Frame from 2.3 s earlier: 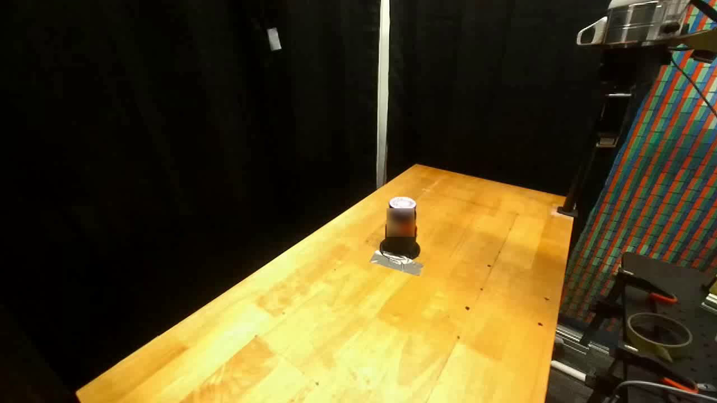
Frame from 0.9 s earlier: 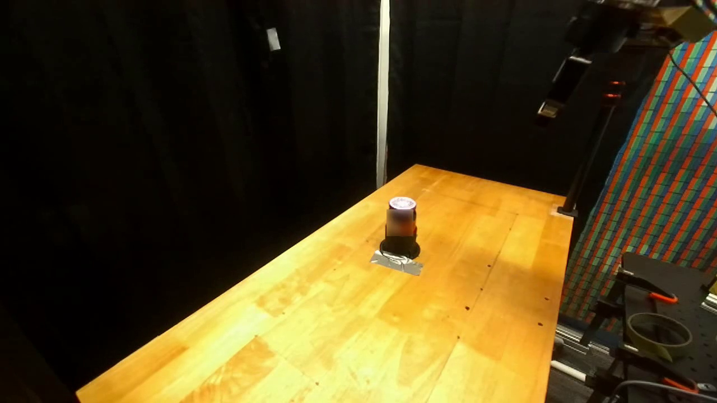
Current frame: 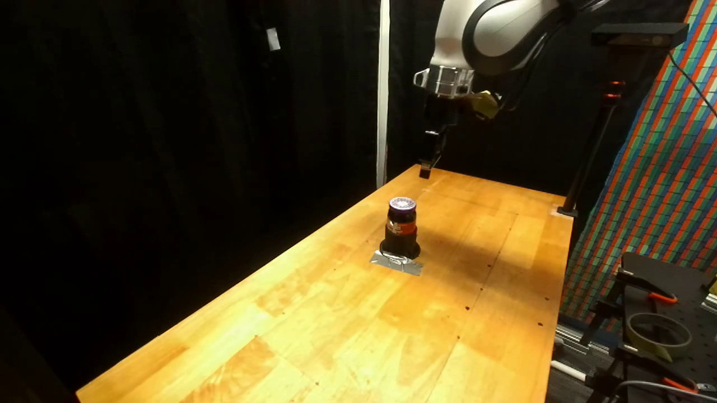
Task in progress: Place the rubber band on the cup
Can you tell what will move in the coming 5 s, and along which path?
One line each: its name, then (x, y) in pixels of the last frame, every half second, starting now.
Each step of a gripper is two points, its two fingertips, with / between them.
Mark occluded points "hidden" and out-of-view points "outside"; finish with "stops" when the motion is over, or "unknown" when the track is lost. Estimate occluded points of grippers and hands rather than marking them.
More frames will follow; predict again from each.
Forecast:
thin rubber band: (429, 163) (397, 180) (380, 185) (380, 192) (386, 201) (387, 201) (389, 202) (393, 205) (393, 208) (399, 210) (411, 210)
gripper: (434, 164)/(425, 177) (402, 182)/(393, 194) (386, 186)/(376, 197) (387, 194)/(377, 205) (393, 203)/(383, 214) (396, 204)/(386, 217) (396, 200)/(385, 215) (402, 202)/(392, 217) (403, 204)/(393, 220) (409, 207)/(397, 223) (423, 207)/(410, 225)

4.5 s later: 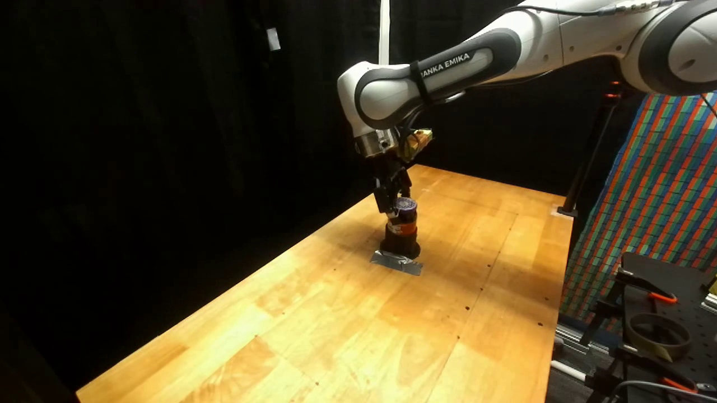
thin rubber band: (400, 210) (412, 210) (415, 213) (417, 215) (419, 217) (415, 217) (412, 218) (408, 218) (402, 214) stops
gripper: (410, 206)/(398, 223) (423, 207)/(410, 225) (421, 217)/(410, 232) (430, 227)/(427, 231) (443, 224)/(440, 229) (436, 201)/(433, 205) (433, 226)/(431, 231) (433, 228)/(430, 232) (411, 215)/(409, 219) stops

